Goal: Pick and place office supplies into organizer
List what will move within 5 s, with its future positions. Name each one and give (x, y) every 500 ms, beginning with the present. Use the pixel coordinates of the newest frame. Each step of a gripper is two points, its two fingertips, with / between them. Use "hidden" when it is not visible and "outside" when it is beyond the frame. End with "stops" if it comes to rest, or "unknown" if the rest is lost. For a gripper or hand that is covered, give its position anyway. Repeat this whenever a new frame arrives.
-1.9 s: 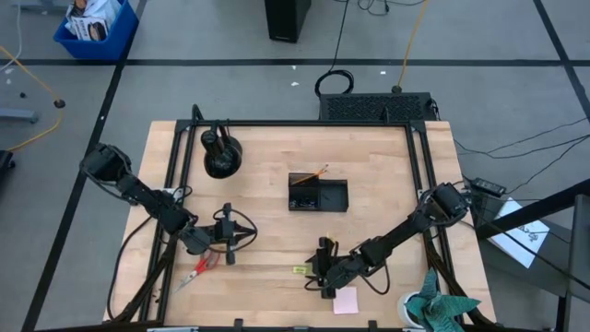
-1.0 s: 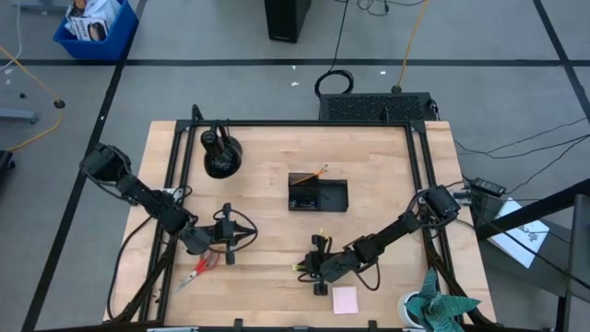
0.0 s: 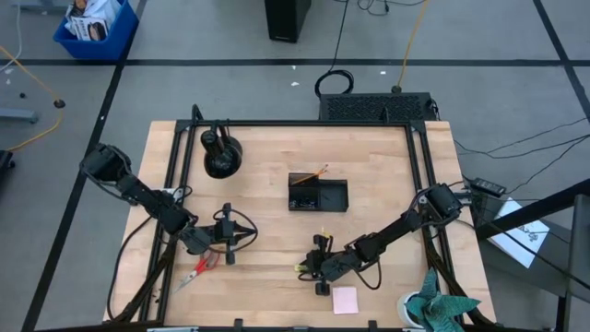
small yellow-green eraser: (301, 268) (302, 270) (302, 270) (302, 271) (302, 267) (303, 236) hidden hidden hidden hidden (306, 198)
robot's right gripper: (304, 273)/(304, 268) (312, 276)/(312, 266) (317, 271)/(318, 265) (314, 271)/(314, 268) (305, 270)/(305, 267) (301, 238)/(301, 235) (300, 209)/(300, 206) (299, 200)/(300, 197) (306, 199)/(306, 196) (305, 200)/(307, 192) (315, 239)/(315, 227)

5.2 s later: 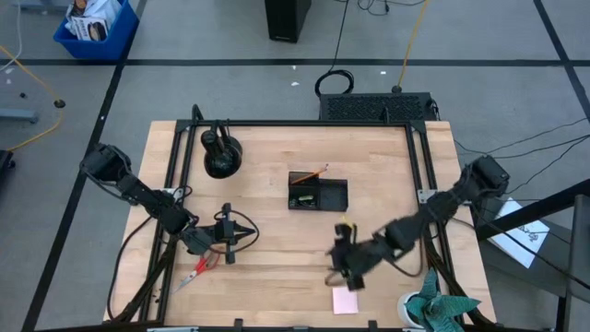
pink sticky note pad: (345, 300) (345, 300) (345, 300) (344, 299) (338, 290) (326, 269) (324, 261) (324, 257) stops
robot's right gripper: (326, 265)/(324, 252) (346, 314)/(342, 301) outside/(349, 330) (354, 317)/(354, 317) (347, 295)/(347, 295) (339, 272)/(339, 272) (332, 269)/(332, 269) (328, 281)/(326, 267) (331, 274)/(328, 258) (330, 267)/(327, 256) (330, 264)/(328, 256)

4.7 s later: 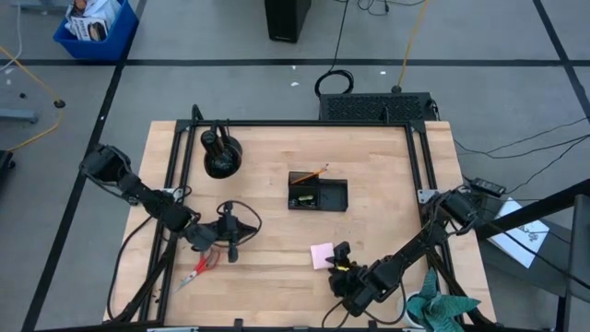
robot's left gripper: (258, 230)/(258, 231) (279, 241)/(279, 242) (302, 238)/(302, 239) (309, 243)/(309, 244) (308, 245)/(308, 246) (302, 233)/(302, 234) (308, 230)/(308, 230) (314, 241)/(314, 242) stops
robot's right gripper: (330, 265)/(328, 256) (330, 264)/(328, 256) (329, 263)/(328, 255) (330, 262)/(328, 254) (328, 256)/(327, 248) (328, 258)/(327, 249) (327, 257)/(327, 249) (326, 254)/(325, 246) (325, 253)/(324, 244) (325, 252)/(325, 249) (325, 255)/(325, 254)

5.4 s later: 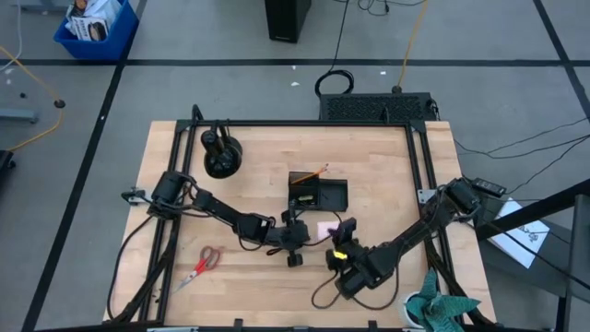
pink sticky note pad: (329, 232) (329, 209) (330, 198) (331, 198) (334, 202) (334, 202) (334, 203) (334, 203) (334, 205) (334, 199) (332, 194)
robot's left gripper: (303, 241)/(303, 242) (295, 244)/(295, 245) (294, 243)/(294, 244) (294, 243)/(294, 244) (294, 244)/(294, 245) (294, 244)/(294, 245) (294, 244)/(294, 245) (294, 244)/(294, 245) (291, 249)/(291, 250) (281, 252)/(281, 253) (278, 254)/(278, 255)
robot's right gripper: (328, 230)/(328, 230) (329, 200)/(329, 200) (330, 194)/(330, 193) (331, 207)/(331, 200) (328, 215)/(329, 205) (331, 213)/(331, 212) (332, 212)/(332, 212) (327, 215)/(327, 214) (333, 235)/(333, 235) (339, 221)/(339, 221) (339, 210)/(339, 210)

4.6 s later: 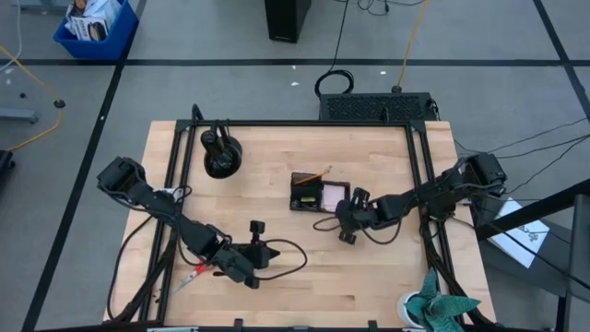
red-handled scissors: (200, 267) (200, 267) (200, 267) (200, 267) (200, 267) (200, 267) hidden hidden hidden (247, 246) (276, 213)
robot's left gripper: (281, 252)/(280, 253) (277, 255)/(277, 256) (237, 257)/(237, 258) (203, 253)/(203, 254) (211, 253)/(211, 254) (205, 254)/(212, 264) (203, 251)/(210, 260) (208, 256)/(212, 261) (223, 254)/(224, 256) (260, 246)/(260, 246) (284, 217)/(284, 218)
robot's right gripper: (340, 216)/(340, 216) (338, 210)/(338, 210) (310, 231)/(310, 231) (313, 223)/(313, 219) (315, 229)/(314, 218) (315, 229)/(314, 218) (315, 229)/(314, 218) (314, 229)/(314, 218) (314, 229)/(314, 218) (315, 228)/(315, 217) (325, 225)/(325, 215)

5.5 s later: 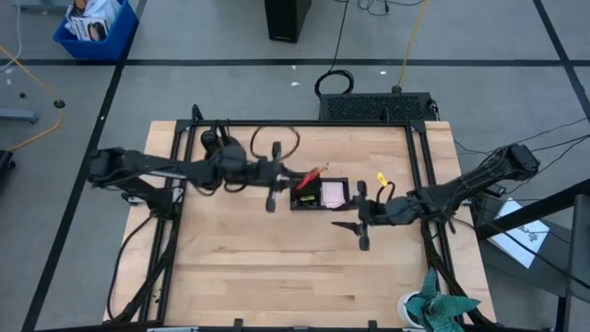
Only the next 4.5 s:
red-handled scissors: (305, 181) (310, 174) (313, 170) (313, 175) stops
robot's left gripper: (307, 179)/(307, 181) (316, 168)/(316, 169) (318, 164)/(318, 165) (320, 171)/(320, 172) (318, 176)/(318, 177) (318, 176)/(318, 179) (316, 175)/(318, 183) (299, 177)/(299, 187) (266, 212)/(266, 212) (252, 194)/(252, 194)
robot's right gripper: (331, 222)/(331, 210) (332, 219)/(332, 208) (331, 218)/(332, 207) (331, 218)/(332, 207) (331, 218)/(332, 207) (331, 218)/(332, 207) (331, 218)/(332, 207) (332, 220)/(333, 209) (342, 201)/(342, 201) (360, 192)/(360, 192)

